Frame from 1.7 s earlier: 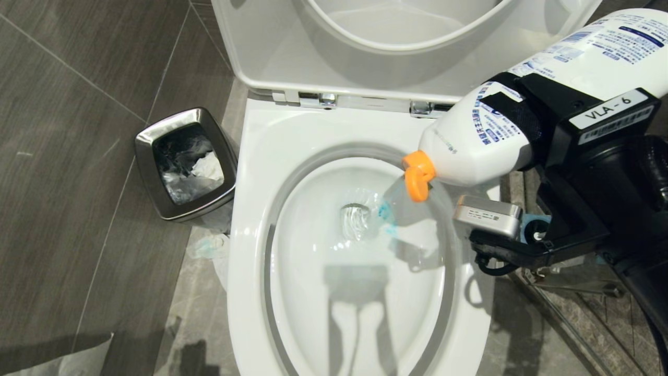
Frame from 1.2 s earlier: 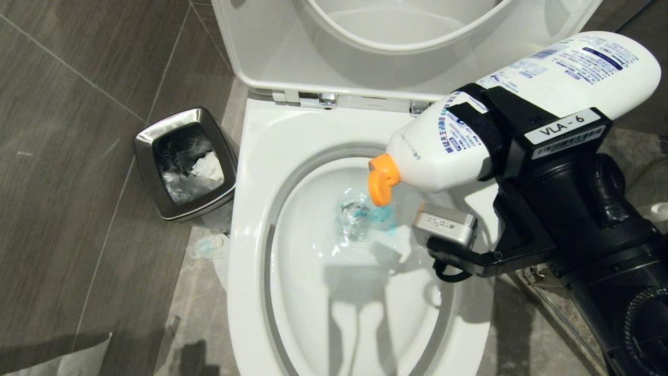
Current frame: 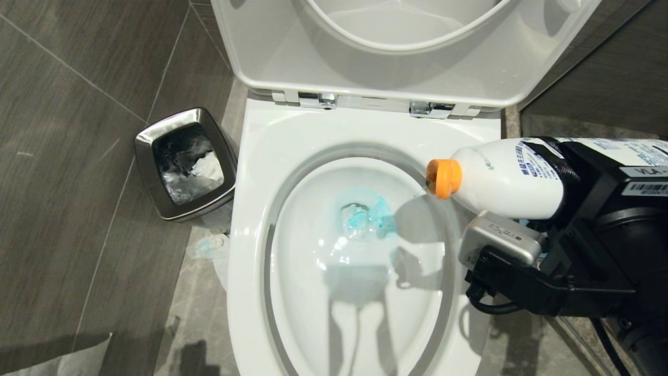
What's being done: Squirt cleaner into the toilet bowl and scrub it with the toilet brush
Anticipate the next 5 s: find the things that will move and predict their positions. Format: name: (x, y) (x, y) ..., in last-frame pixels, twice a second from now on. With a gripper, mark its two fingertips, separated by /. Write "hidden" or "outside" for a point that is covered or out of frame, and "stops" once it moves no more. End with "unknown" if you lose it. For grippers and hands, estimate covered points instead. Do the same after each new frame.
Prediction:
white cleaner bottle with orange cap: (574, 180) (571, 163) (562, 149) (547, 150) (556, 150) (601, 134) (666, 141) (663, 193) hidden hidden hidden
robot's right gripper: (543, 189)/(566, 148) (545, 180)/(562, 138) (537, 171)/(544, 131) (522, 162)/(532, 119) (517, 171)/(548, 129) (576, 155)/(634, 115) outside outside outside outside outside

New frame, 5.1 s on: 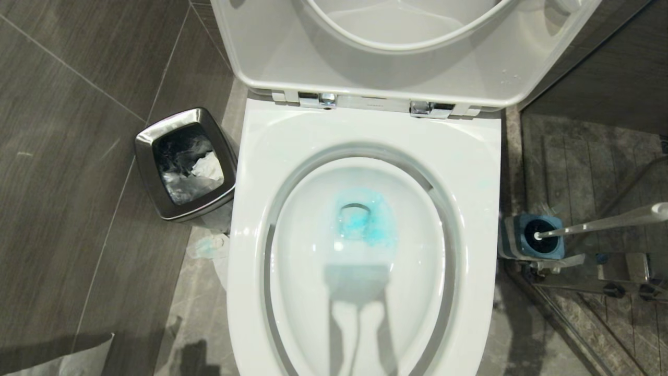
white cleaner bottle with orange cap: hidden hidden hidden hidden (618, 90) (596, 102) (575, 114) (540, 124) (519, 131) hidden (480, 159)
robot's right gripper: outside outside outside outside (632, 33)/outside (609, 58)/(650, 62) (576, 81)/(613, 82) (532, 107)/(563, 108) (485, 125)/(508, 127) (466, 128)/(487, 128) (454, 142)/(474, 142)

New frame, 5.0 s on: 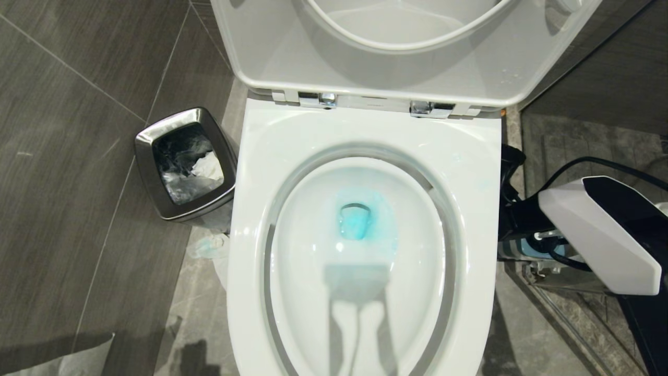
white cleaner bottle with orange cap: (480, 159) hidden hidden hidden hidden (478, 174) (478, 179) stops
robot's right gripper: (454, 142)/(474, 142) (450, 147)/(469, 147) (456, 149)/(474, 150) (456, 151)/(475, 151) (456, 151)/(474, 152) (456, 151)/(474, 151) (455, 152)/(473, 153) (452, 153)/(478, 154) (450, 156)/(484, 157) (463, 156)/(503, 157) (491, 147)/(508, 147)

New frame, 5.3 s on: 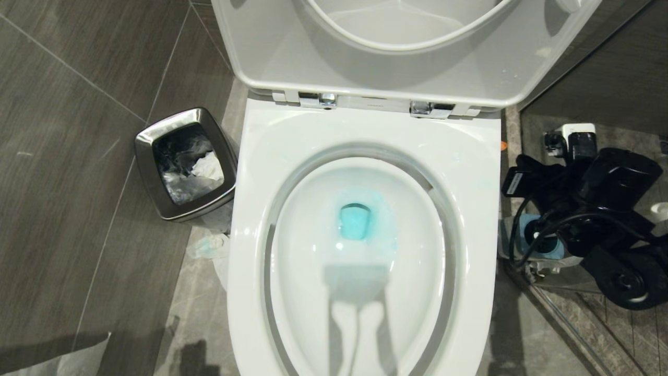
robot's right gripper: (520, 157)/(521, 157) (591, 152)/(592, 152) outside outside outside outside outside outside outside outside outside

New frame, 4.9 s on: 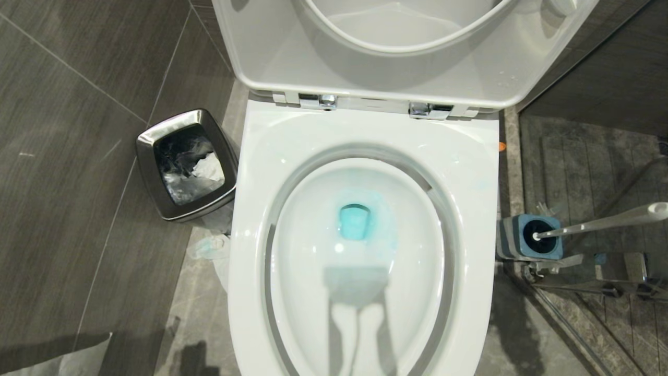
robot's right gripper: outside (607, 244)/(608, 244) (570, 255)/(571, 255) (574, 289)/(575, 289) (567, 284)/(568, 283) (573, 287)/(575, 287) (560, 282)/(591, 283) (573, 282)/(631, 286) (564, 258)/(627, 267) (556, 239)/(618, 248) (554, 219)/(618, 224)

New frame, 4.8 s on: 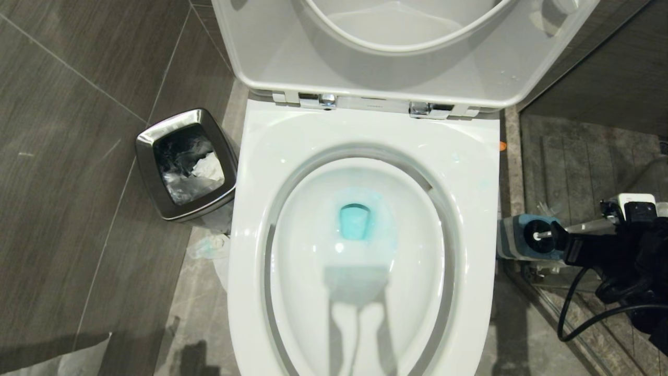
toilet brush with white handle: (589, 226) (589, 225) (589, 222) (588, 218) (584, 212) (579, 205) (577, 198) (584, 192) (593, 187) (611, 184) (630, 149)
robot's right gripper: (554, 227)/(617, 233) (558, 213)/(622, 216) (558, 207)/(621, 210) (557, 204)/(619, 207) (555, 196)/(617, 198) (565, 194)/(599, 195) (582, 186)/(589, 187) (588, 181)/(595, 181) (607, 163)/(615, 164) (637, 152)/(646, 153) outside

